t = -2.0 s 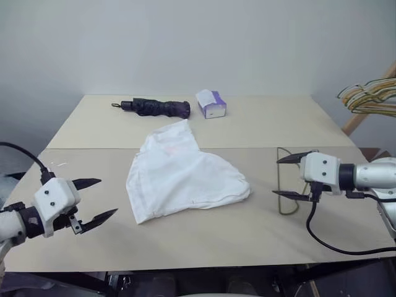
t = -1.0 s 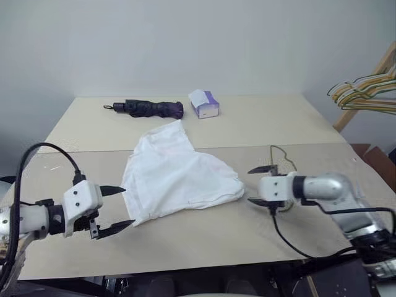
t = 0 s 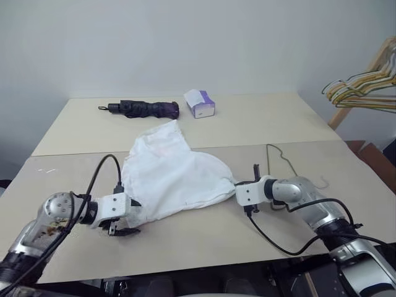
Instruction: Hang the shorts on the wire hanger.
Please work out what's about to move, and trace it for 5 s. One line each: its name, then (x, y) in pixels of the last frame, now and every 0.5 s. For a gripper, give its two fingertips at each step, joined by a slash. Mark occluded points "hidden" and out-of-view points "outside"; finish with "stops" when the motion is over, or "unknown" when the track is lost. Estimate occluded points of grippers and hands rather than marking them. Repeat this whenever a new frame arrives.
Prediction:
white shorts: (171, 175) (172, 176) (181, 184) (195, 43) (177, 167) (176, 186) (175, 198) (176, 198) (172, 199) stops
green wire hanger: (283, 177) (283, 177) (285, 179) (283, 180) (272, 172) (277, 175) (280, 176) (280, 176) (273, 173) (258, 154) (236, 122)
left gripper: (142, 205)/(140, 231) (136, 211)/(137, 215) (131, 194)/(131, 197) outside (110, 222)/(111, 225) (104, 239)/(99, 257) (108, 226)/(101, 264) (149, 171)/(153, 206) (164, 166)/(168, 200) (183, 151)/(188, 174) (205, 127)/(210, 126)
right gripper: (234, 184)/(235, 186) (234, 188)/(235, 191) (238, 187)/(239, 191) (258, 19)/(259, 22) (230, 174)/(232, 178) (237, 200)/(245, 215) (243, 202)/(254, 226) (248, 180)/(257, 186) (254, 185)/(257, 188) (254, 173)/(256, 176) (239, 153)/(241, 155)

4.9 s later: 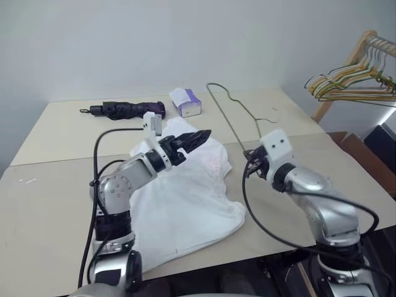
green wire hanger: (243, 122) (212, 120) (213, 121) (190, 97) (178, 84) (181, 88) (188, 87) (257, 166) (278, 199) (270, 199) (267, 195)
left gripper: (207, 131)/(212, 130) (200, 113)/(204, 113) (204, 116)/(207, 116) (171, 97)/(174, 97) (151, 86)/(155, 87) (156, 88)/(159, 89) (173, 98)/(174, 105) (166, 143)/(173, 161) (166, 165)/(174, 187) (166, 168)/(174, 190) (165, 168)/(174, 191)
right gripper: (244, 152)/(246, 155) (220, 156)/(221, 158) (222, 157)/(218, 161) (232, 162)/(230, 171) (226, 167)/(226, 177) (215, 167)/(215, 173) (205, 164)/(205, 166) (271, 221)/(271, 223) (290, 242)/(291, 244) (283, 239)/(283, 241) (281, 237)/(281, 239)

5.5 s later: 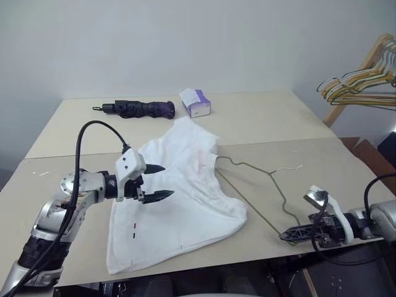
green wire hanger: (264, 192) (262, 186) (264, 178) (275, 164) (272, 173) (269, 181) (263, 185) (254, 183) (244, 182) (239, 180) (229, 177)
left gripper: (165, 169)/(174, 192) (165, 168)/(174, 191) (166, 167)/(175, 191) (165, 169)/(174, 193) (162, 173)/(172, 196) (160, 177)/(169, 200) (158, 178)/(167, 202) (157, 178)/(166, 202) (157, 178)/(165, 202) (157, 180)/(165, 204) (157, 182)/(166, 205)
right gripper: (280, 235)/(280, 238) (277, 230)/(277, 232) (276, 220)/(277, 222) (283, 206)/(283, 208) (283, 213)/(284, 215) (283, 220)/(284, 222) (282, 224)/(283, 226) (278, 222)/(279, 225) (274, 220)/(275, 223) (269, 217)/(270, 219) (260, 211)/(262, 213)

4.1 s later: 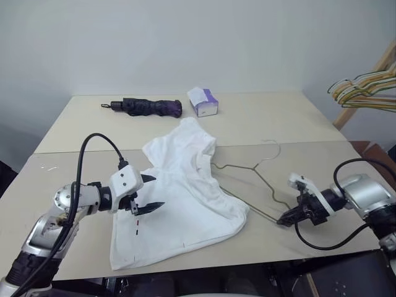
white shorts: (174, 199) (172, 199) (171, 199) (167, 194) (164, 187) (153, 199) (152, 200) (152, 200) (153, 200) (150, 196) (150, 196)
green wire hanger: (246, 183) (237, 180) (227, 176) (216, 161) (207, 147) (189, 152) (183, 155) (180, 155) (179, 152) (176, 133) (174, 132)
left gripper: (157, 178)/(165, 202) (157, 180)/(166, 204) (157, 182)/(166, 205) (156, 167)/(166, 191) (155, 148)/(166, 173) (127, 103)/(130, 139) (153, 132)/(145, 159) (150, 147)/(152, 157) (150, 140)/(154, 150) (147, 127)/(153, 137) (145, 126)/(150, 135)
right gripper: (277, 222)/(277, 223) (268, 216)/(269, 218) (259, 210)/(260, 212) (244, 192)/(245, 195) (236, 177)/(236, 179) (224, 173)/(225, 175) (219, 176)/(219, 178) (217, 173)/(217, 176) (223, 155)/(220, 171) (236, 178)/(224, 192) (202, 179)/(202, 182)

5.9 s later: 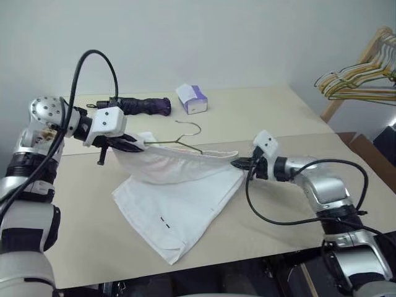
white shorts: (176, 189) (181, 184) (185, 179) (189, 173) (189, 175) (198, 176) (243, 178) (320, 159) (350, 163) (346, 169) (345, 170)
green wire hanger: (172, 149) (175, 144) (177, 137) (179, 131) (182, 138) (198, 138) (268, 136) (363, 114) hidden hidden hidden
left gripper: (139, 142)/(144, 151) (141, 137)/(147, 146) (143, 132)/(150, 141) (145, 127)/(152, 136) (149, 131)/(155, 142) (153, 127)/(156, 141) (141, 112)/(159, 137) (154, 108)/(169, 138) (159, 110)/(174, 142) (162, 110)/(176, 143) (162, 107)/(176, 141)
right gripper: (231, 161)/(231, 164) (227, 154)/(227, 156) (221, 147)/(221, 149) (216, 139)/(215, 142) (212, 134)/(208, 149) (226, 141)/(222, 149) (285, 152)/(285, 156) outside outside outside outside

